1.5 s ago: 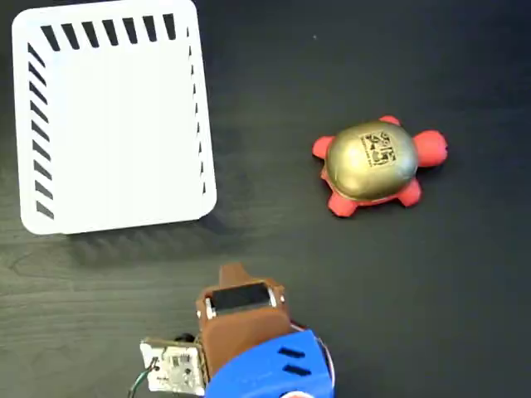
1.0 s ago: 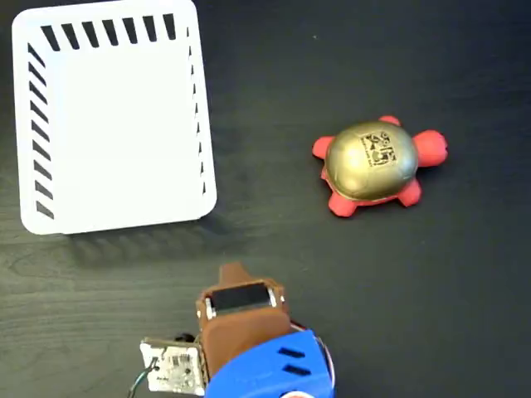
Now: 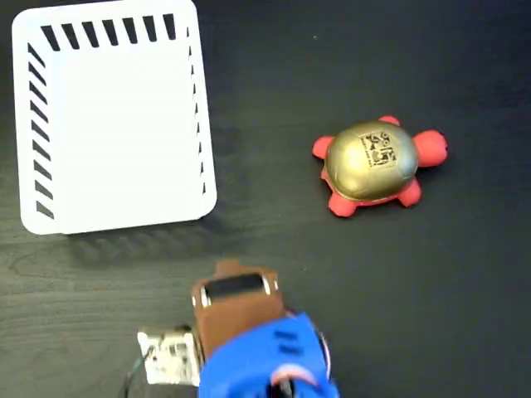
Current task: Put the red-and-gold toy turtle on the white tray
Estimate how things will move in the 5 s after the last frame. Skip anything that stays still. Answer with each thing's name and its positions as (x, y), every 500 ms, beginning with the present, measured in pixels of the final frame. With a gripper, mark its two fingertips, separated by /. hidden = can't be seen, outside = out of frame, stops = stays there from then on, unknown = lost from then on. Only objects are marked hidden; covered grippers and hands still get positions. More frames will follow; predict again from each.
brown robot gripper: (227, 262)/(231, 272) (278, 198)/(278, 219) (328, 133)/(326, 166) (355, 108)/(354, 154) (366, 109)/(369, 168) (376, 109)/(383, 182) (376, 113)/(386, 190) (370, 118)/(383, 196) (368, 119)/(381, 197) (365, 120)/(379, 197) (366, 127)/(378, 195)

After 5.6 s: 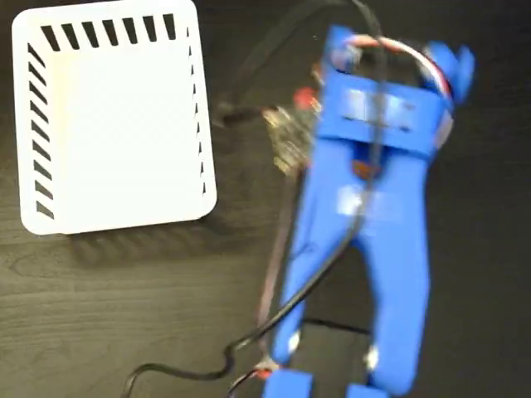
red-and-gold toy turtle: (363, 119) (272, 84) (169, 88) (118, 98) (110, 100) (104, 103) (109, 110) (109, 110) hidden (109, 110) (109, 110)
brown robot gripper: (355, 85)/(368, 153) (265, 47)/(275, 119) (159, 53)/(172, 124) (105, 65)/(120, 134) (98, 69)/(113, 137) (91, 71)/(107, 141) (82, 61)/(105, 147) (90, 53)/(110, 132) (128, 26)/(138, 73) (219, 70)/(223, 88) (225, 201)/(229, 213)

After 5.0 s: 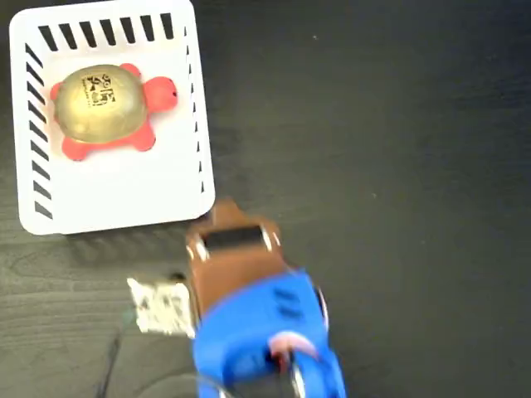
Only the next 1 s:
brown robot gripper: (225, 201)/(229, 213) (238, 254)/(240, 264) (241, 264)/(243, 274)

